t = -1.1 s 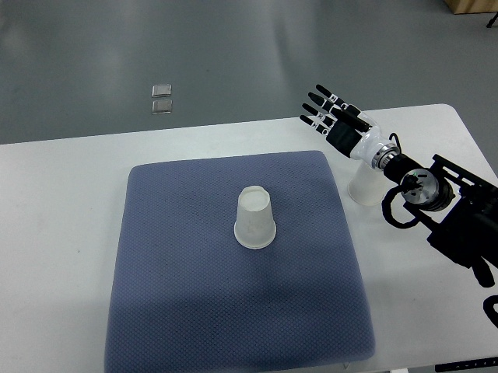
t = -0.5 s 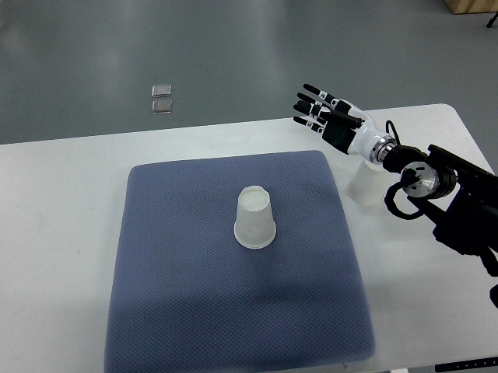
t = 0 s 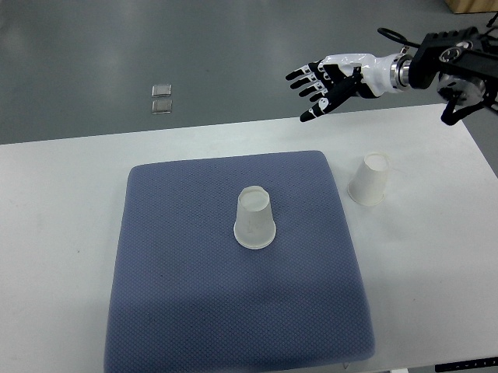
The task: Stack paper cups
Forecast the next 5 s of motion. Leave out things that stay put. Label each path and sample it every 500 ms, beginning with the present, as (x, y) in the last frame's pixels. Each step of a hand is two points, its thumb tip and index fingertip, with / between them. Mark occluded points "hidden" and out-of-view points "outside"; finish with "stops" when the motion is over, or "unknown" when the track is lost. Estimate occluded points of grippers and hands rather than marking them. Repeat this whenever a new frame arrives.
white paper cup: (369, 180) (369, 180) (369, 180) (369, 180) (369, 180) (369, 180) (369, 180) (368, 177) (368, 174) (370, 124) (331, 104)
black and white robot hand: (302, 119)/(287, 78) (391, 134)/(338, 105) (415, 127)/(363, 93) (399, 155)/(364, 122) (386, 173)/(358, 140) (387, 183)/(362, 150) (382, 183)/(358, 150) (380, 178)/(359, 152) (378, 174)/(360, 155) (382, 122)/(359, 104) (347, 100)/(316, 83)

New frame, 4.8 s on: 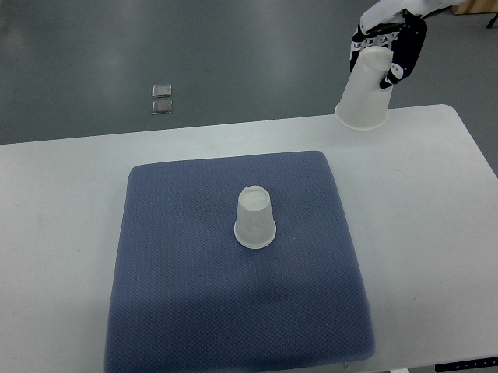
white paper cup: (366, 90) (279, 126) (253, 153) (254, 166) (252, 176) (254, 183) (254, 202) (254, 214) stops
black and white robot hand: (382, 86)/(352, 69) (294, 121)/(261, 104) (264, 149)/(232, 132) (263, 163)/(233, 147) (262, 173)/(233, 156) (265, 180)/(235, 164) (270, 182)/(234, 162) (271, 158)/(241, 133) (291, 66)/(281, 31) (358, 51)/(347, 28) (345, 75)/(335, 54)

